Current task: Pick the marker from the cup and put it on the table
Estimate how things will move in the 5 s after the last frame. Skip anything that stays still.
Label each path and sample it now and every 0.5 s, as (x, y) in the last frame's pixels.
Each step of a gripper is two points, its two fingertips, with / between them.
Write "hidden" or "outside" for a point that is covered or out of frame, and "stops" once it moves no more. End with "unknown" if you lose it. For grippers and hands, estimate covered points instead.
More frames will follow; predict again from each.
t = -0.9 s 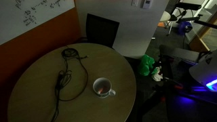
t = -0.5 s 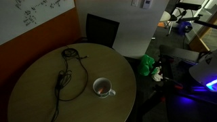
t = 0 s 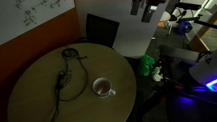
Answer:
gripper: (132, 15)/(144, 21) (119, 35)/(130, 46) (118, 37)/(130, 48) (117, 56)/(130, 65) (110, 68)/(122, 75) (109, 68)/(121, 75) (106, 77)/(119, 81) (102, 85)/(112, 88) (98, 87)/(106, 89) (99, 89)/(103, 91) (99, 90)/(101, 91)

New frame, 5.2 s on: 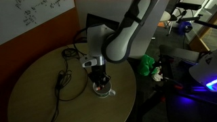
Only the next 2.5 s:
orange marker: (100, 88) (105, 77) (112, 69) (117, 75) (116, 77) (114, 76)
gripper: (98, 88)/(101, 89) (102, 77)/(105, 78) (110, 66)/(113, 66) (117, 74)/(119, 75) (115, 73)/(118, 74) (105, 71)/(114, 73)

